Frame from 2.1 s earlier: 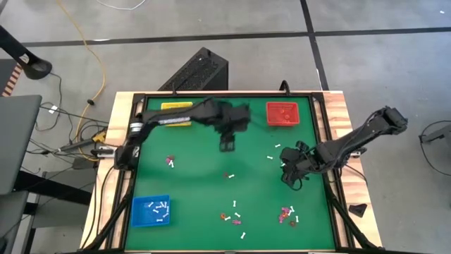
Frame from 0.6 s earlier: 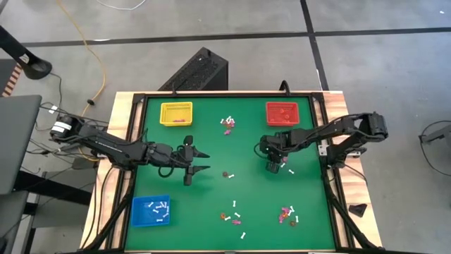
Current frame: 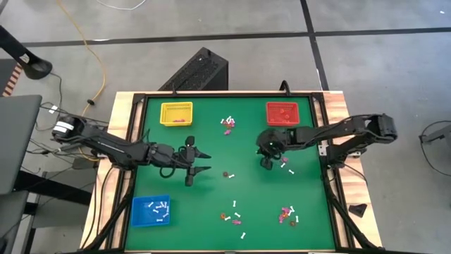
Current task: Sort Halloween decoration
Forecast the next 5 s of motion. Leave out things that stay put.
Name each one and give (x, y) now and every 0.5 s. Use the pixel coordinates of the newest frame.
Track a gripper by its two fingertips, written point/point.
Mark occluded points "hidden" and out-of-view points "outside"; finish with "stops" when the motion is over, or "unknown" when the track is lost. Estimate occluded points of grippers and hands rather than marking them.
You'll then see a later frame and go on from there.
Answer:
white toy bone: (257, 152) (233, 160) (233, 162) (235, 166) (250, 178) (256, 179) stops
white toy bone: (231, 176) (231, 176) (231, 176) (231, 176) (231, 176) hidden hidden hidden hidden hidden (175, 198)
robot's left gripper: (212, 158)/(212, 167) (227, 154)/(228, 163) (237, 162)/(236, 171) (237, 161)/(236, 170) (236, 167)/(236, 168) (234, 174)/(234, 180) (235, 174)/(235, 180) (232, 174)/(232, 180) (232, 174)/(232, 177) (233, 173)/(233, 174) (190, 190)/(190, 190)
robot's right gripper: (257, 153)/(257, 153) (234, 161)/(234, 160) (235, 163)/(235, 162) (235, 163)/(235, 163) (239, 166)/(239, 166) (258, 167)/(258, 166) stops

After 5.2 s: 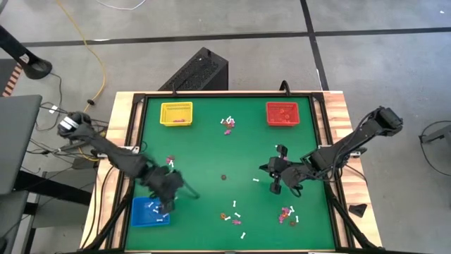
white toy bone: (175, 198) hidden hidden (161, 216) stops
robot's left gripper: (175, 199)/(175, 199) (161, 205)/(161, 206) (164, 201)/(164, 205) (202, 187)/(202, 191) (223, 202)/(220, 207) (235, 211)/(231, 217) (243, 221)/(239, 227) (240, 222)/(237, 228) (237, 220)/(234, 226) (239, 219)/(236, 224) (234, 220)/(231, 225)
robot's right gripper: (260, 168)/(260, 167) (259, 166)/(259, 165) (259, 166)/(259, 165) (259, 167)/(259, 166) (259, 170)/(259, 169) (257, 172)/(257, 171) (257, 177)/(257, 177) (262, 188)/(263, 188) stops

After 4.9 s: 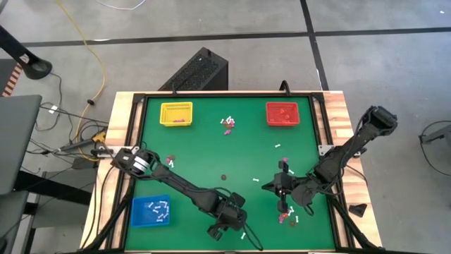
robot's left gripper: (234, 220)/(231, 224) (234, 220)/(232, 224) (231, 208)/(230, 208) (201, 131)/(201, 131) (179, 111)/(179, 112) (177, 112)/(180, 114) (197, 125)/(200, 131) (206, 166)/(205, 174) (213, 171)/(212, 178) stops
robot's right gripper: (263, 188)/(263, 188) (263, 188)/(263, 188) (263, 188)/(263, 188) (263, 189)/(263, 188) (262, 185)/(262, 184) (262, 184)/(262, 183) (259, 182)/(259, 181) (288, 213)/(288, 212) (295, 208)/(296, 207) (294, 212)/(297, 209) (291, 214)/(294, 211)

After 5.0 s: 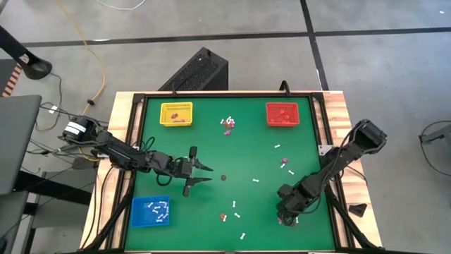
white toy bone: hidden hidden hidden (219, 197) (204, 200) hidden hidden hidden hidden (202, 202) (197, 203)
robot's left gripper: (213, 171)/(212, 178) (213, 171)/(212, 178) (213, 171)/(212, 178) (199, 149)/(202, 155) (191, 155)/(192, 161) stops
robot's right gripper: (291, 214)/(294, 211) (288, 210)/(288, 210) (267, 203)/(268, 203) (215, 197)/(215, 197) (196, 194)/(196, 193) (208, 200)/(206, 198) (201, 208)/(198, 204) (203, 208)/(197, 201) (205, 204)/(201, 199) (207, 202)/(207, 201) (201, 202)/(201, 202)

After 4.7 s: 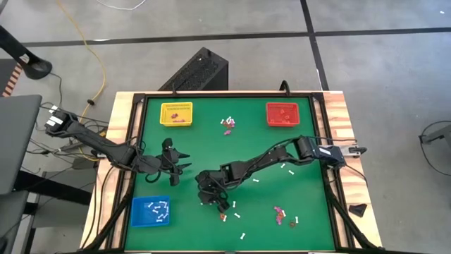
white toy bone: (202, 202) (194, 204) (179, 206) (181, 211) (182, 212) hidden hidden hidden hidden (197, 205) (197, 201)
robot's left gripper: (191, 156)/(192, 163) (191, 156)/(192, 163) (191, 156)/(193, 163) (187, 161)/(188, 168) (189, 180)/(188, 187) (200, 206)/(198, 213) (193, 214)/(191, 220) (186, 212)/(184, 218) (184, 211)/(182, 216) (184, 216)/(183, 219) (184, 211)/(184, 211)
robot's right gripper: (205, 201)/(205, 201) (196, 203)/(196, 203) (177, 204)/(176, 203) (176, 206)/(176, 205) (236, 194)/(236, 194) (250, 183)/(250, 183) stops

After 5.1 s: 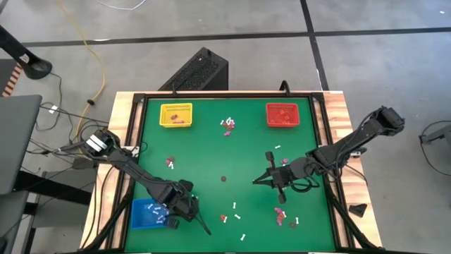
robot's left gripper: (185, 209)/(185, 209) (187, 194)/(187, 194) (181, 192)/(183, 198) (171, 191)/(176, 198) (175, 193)/(179, 200) (174, 196)/(177, 203) (175, 195)/(176, 198) (185, 194)/(186, 197) (204, 192)/(200, 199) (213, 187)/(210, 193) (217, 186)/(213, 192)

